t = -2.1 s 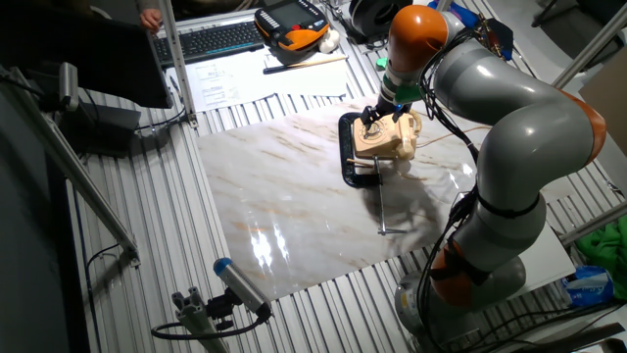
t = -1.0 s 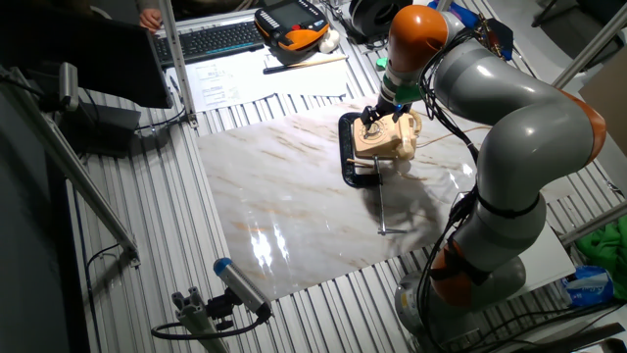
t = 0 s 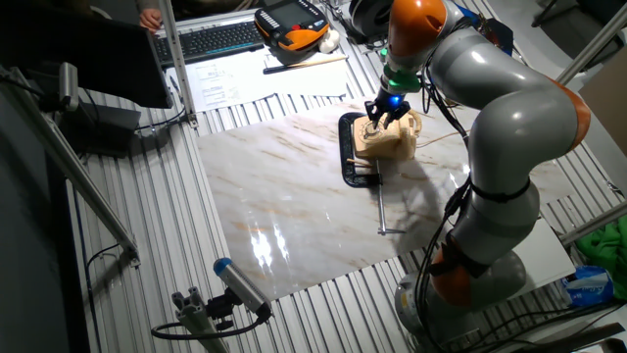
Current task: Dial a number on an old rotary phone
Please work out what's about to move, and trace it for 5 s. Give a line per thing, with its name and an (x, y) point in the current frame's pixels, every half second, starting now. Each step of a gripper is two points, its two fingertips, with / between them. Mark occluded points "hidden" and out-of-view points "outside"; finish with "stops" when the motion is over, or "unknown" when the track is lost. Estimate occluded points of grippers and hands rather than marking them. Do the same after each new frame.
gripper: (373, 128)/(384, 128) (378, 128)/(378, 128) (378, 128)/(378, 128) (378, 128)/(378, 128) (378, 128)/(378, 128) (378, 128)/(378, 128) (378, 128)/(378, 128) (378, 128)/(378, 128) (377, 127)/(379, 128) (371, 132)/(373, 133) (363, 136)/(365, 137)

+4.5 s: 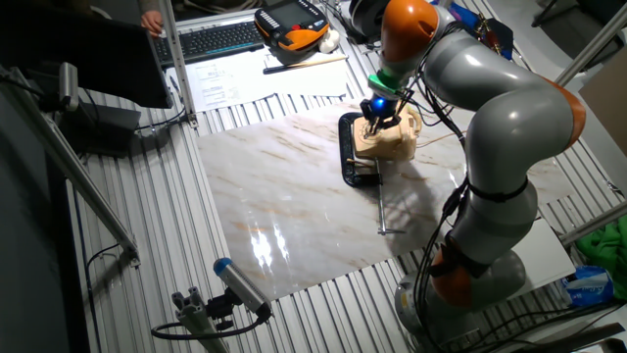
gripper: (371, 132)/(373, 133) (363, 136)/(365, 137) (356, 135)/(362, 141) (351, 139)/(356, 145) (349, 140)/(354, 147) (349, 141)/(354, 147) (349, 141)/(354, 147) (349, 140)/(352, 147) (346, 144)/(349, 151) (347, 146)/(349, 153) (348, 146)/(352, 158)

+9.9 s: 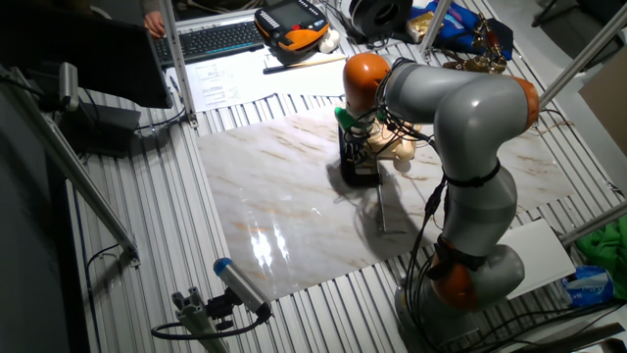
gripper: (348, 154)/(353, 163) (348, 153)/(353, 164) (348, 155)/(353, 166) (349, 155)/(354, 166) (348, 158)/(353, 169) (349, 158)/(353, 170) (350, 161)/(353, 168) (351, 164)/(352, 166) (352, 165)/(353, 167) (354, 165)/(355, 167) (358, 164)/(359, 166)

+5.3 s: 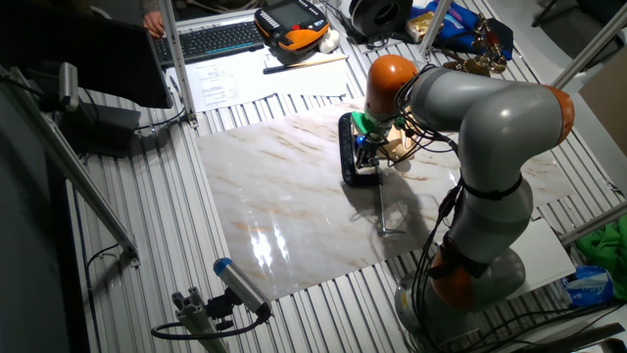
short wooden stick: (362, 163) (362, 164) (362, 164) (363, 162) (368, 157) (375, 153) (376, 153) (376, 153) (375, 150) (371, 141) (368, 135)
gripper: (357, 165)/(359, 167) (357, 165)/(359, 167) (357, 165)/(359, 167) (358, 165)/(359, 167) (365, 158)/(366, 160) (372, 154)/(374, 156) (372, 154)/(374, 156) (372, 154)/(374, 156) (372, 152)/(373, 154) (367, 140)/(368, 142) (366, 133)/(367, 135)

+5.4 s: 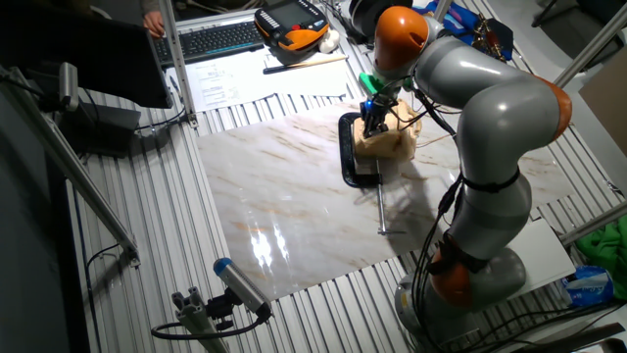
short wooden stick: (367, 136) (368, 136) (368, 135) (367, 126) stops
gripper: (365, 135)/(367, 137) (365, 135)/(366, 137) (365, 134)/(366, 136) (365, 125)/(366, 127) stops

